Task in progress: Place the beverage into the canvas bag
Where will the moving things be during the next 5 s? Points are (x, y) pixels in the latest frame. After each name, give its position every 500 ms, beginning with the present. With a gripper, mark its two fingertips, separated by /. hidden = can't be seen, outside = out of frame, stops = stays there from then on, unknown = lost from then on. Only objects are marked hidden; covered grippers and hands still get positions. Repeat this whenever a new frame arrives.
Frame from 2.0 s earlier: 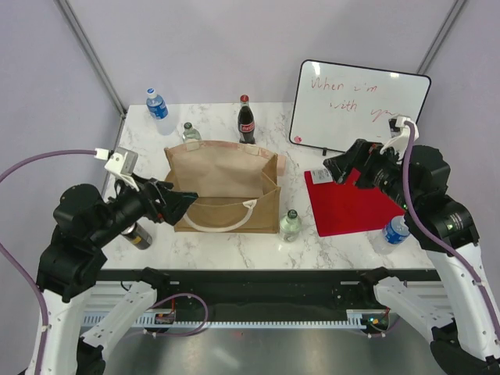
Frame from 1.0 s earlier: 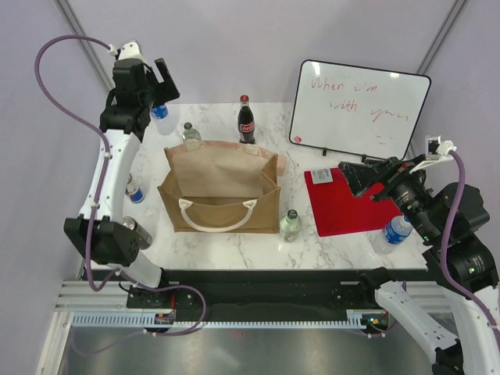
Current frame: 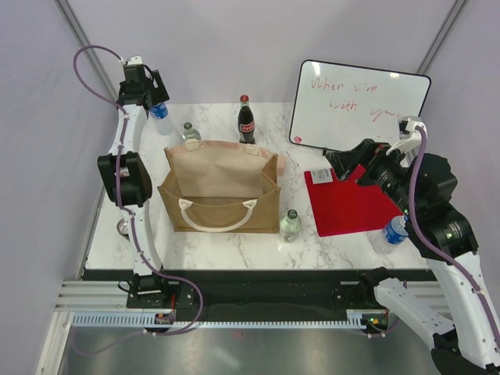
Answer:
blue-label plastic water bottle: (159, 112) (161, 112) (162, 112) (177, 93) (203, 97) (220, 127) (235, 163) (247, 165) (250, 171) (253, 178) (255, 190)
robot's left gripper: (144, 102)/(164, 95) (148, 106)/(167, 99) (153, 105)/(164, 102) (170, 84)/(183, 83) (199, 57)/(216, 61) (206, 119)/(221, 124) (227, 148)/(239, 152) (241, 152)/(253, 156) (244, 161)/(256, 166) (248, 166)/(260, 170) (251, 178)/(262, 183)
robot's right gripper: (329, 153)/(355, 153) (334, 152)/(361, 153) (337, 152)/(364, 152) (340, 154)/(367, 153) (331, 162)/(357, 162) (312, 168)/(331, 168) (276, 174)/(290, 171) (268, 179)/(282, 175) (273, 178)/(275, 177) (272, 179)/(272, 179) (271, 179)/(271, 179)

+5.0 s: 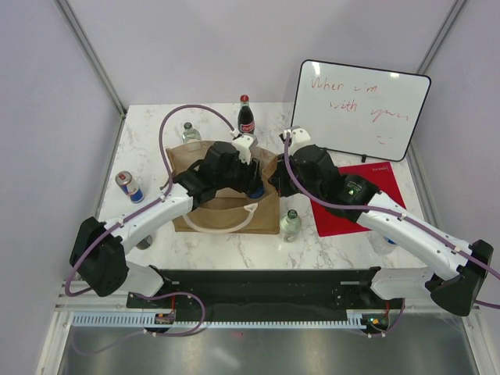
robot's left gripper: (251, 178)/(262, 183) (251, 183)/(263, 188) (250, 183)/(264, 190) (251, 172)/(267, 179) (241, 155)/(259, 162) (221, 126)/(243, 130) (190, 148)/(214, 152) (177, 172)/(202, 176) (174, 176)/(198, 179) stops
robot's right gripper: (271, 179)/(271, 179) (271, 179)/(271, 179) (271, 179)/(271, 179) (272, 179)/(272, 179) (274, 180)/(274, 180) (272, 182)/(286, 177) (253, 118)/(279, 111) (245, 114)/(267, 105) (237, 107)/(257, 98) (236, 109)/(253, 100) (241, 107)/(247, 103)

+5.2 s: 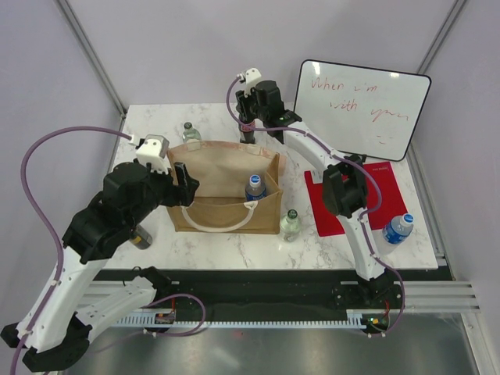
Coca-Cola bottle: (247, 122) (252, 119) (258, 107) (259, 95) (248, 117) (241, 150) (240, 174) (241, 179) (240, 185) (248, 197) (253, 201)
robot's left gripper: (174, 178)/(198, 182) (173, 184)/(197, 187) (173, 185)/(197, 187) (171, 182)/(196, 185) (167, 179)/(193, 182) (166, 179)/(192, 182) (161, 180)/(188, 182) (156, 181)/(183, 183) (147, 184)/(175, 185) (149, 184)/(177, 185) (154, 187)/(178, 188)
robot's right gripper: (240, 107)/(247, 103) (244, 104)/(252, 99) (248, 91)/(257, 86) (245, 67)/(256, 58) (240, 87)/(249, 76) (225, 123)/(232, 113) (231, 156)/(237, 148) (234, 163)/(240, 154) (228, 170)/(233, 162) (239, 184)/(243, 175) (246, 188)/(251, 180)

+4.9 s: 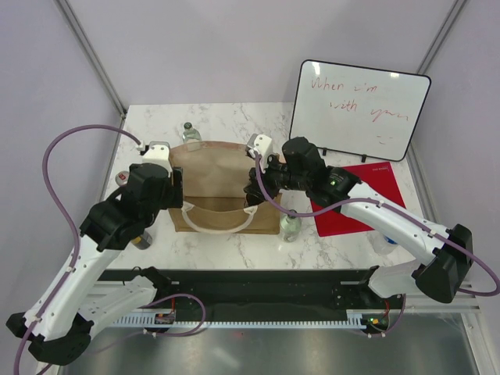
robot's left gripper: (153, 187)/(178, 188) (156, 188)/(179, 189) (155, 188)/(180, 190) (154, 188)/(179, 190) (154, 187)/(180, 189) (153, 182)/(179, 184) (146, 177)/(173, 177) (156, 147)/(179, 144) (171, 124)/(187, 120) (176, 127)/(196, 124) (181, 138)/(201, 136)
robot's right gripper: (246, 188)/(250, 180) (250, 192)/(255, 184) (253, 192)/(258, 184) (249, 191)/(255, 182) (244, 180)/(253, 168) (229, 118)/(243, 105) (232, 129)/(244, 119) (221, 143)/(228, 132) (223, 160)/(228, 148) (224, 168)/(228, 155) (224, 170)/(228, 156)

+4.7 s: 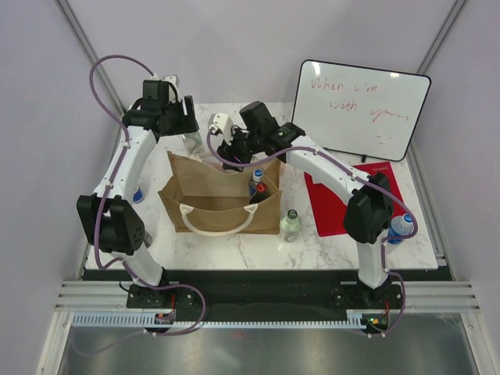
clear glass bottle with green cap: (191, 140) (191, 140) (191, 140) (191, 140) (191, 140) (191, 140) (191, 140) (191, 140) (190, 140) (188, 141) (176, 145)
robot's left gripper: (178, 130)/(198, 127) (179, 141)/(200, 138) (172, 134)/(194, 131) (177, 126)/(199, 124) (180, 134)/(199, 132) (180, 131)/(199, 130) (178, 128)/(198, 127) (180, 126)/(197, 124) (186, 127)/(192, 127) (183, 129)/(190, 128) (170, 135)/(177, 135)

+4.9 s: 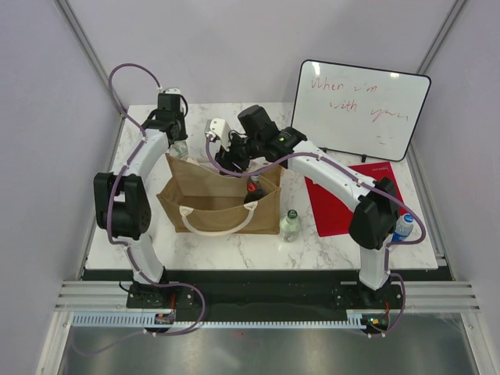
clear glass bottle with green cap: (177, 145) (162, 153) (160, 148) (161, 141) (169, 127) (176, 119) (175, 114) (198, 147) (213, 165) (227, 179) (234, 184)
robot's left gripper: (172, 135)/(179, 134) (155, 138)/(162, 136) (154, 135)/(162, 133) (152, 125)/(160, 124) (160, 98)/(169, 98) (168, 99)/(177, 100) (164, 89)/(173, 91) (189, 123)/(197, 125) (210, 151)/(217, 153) (221, 160)/(228, 163) (230, 163)/(237, 166)
robot's right gripper: (221, 173)/(225, 158) (221, 166)/(227, 150) (220, 153)/(235, 131) (221, 140)/(241, 119) (226, 145)/(246, 123) (230, 150)/(249, 128) (232, 150)/(253, 129) (247, 155)/(271, 138) (257, 163)/(281, 147) (261, 167)/(280, 156) (262, 172)/(275, 164)

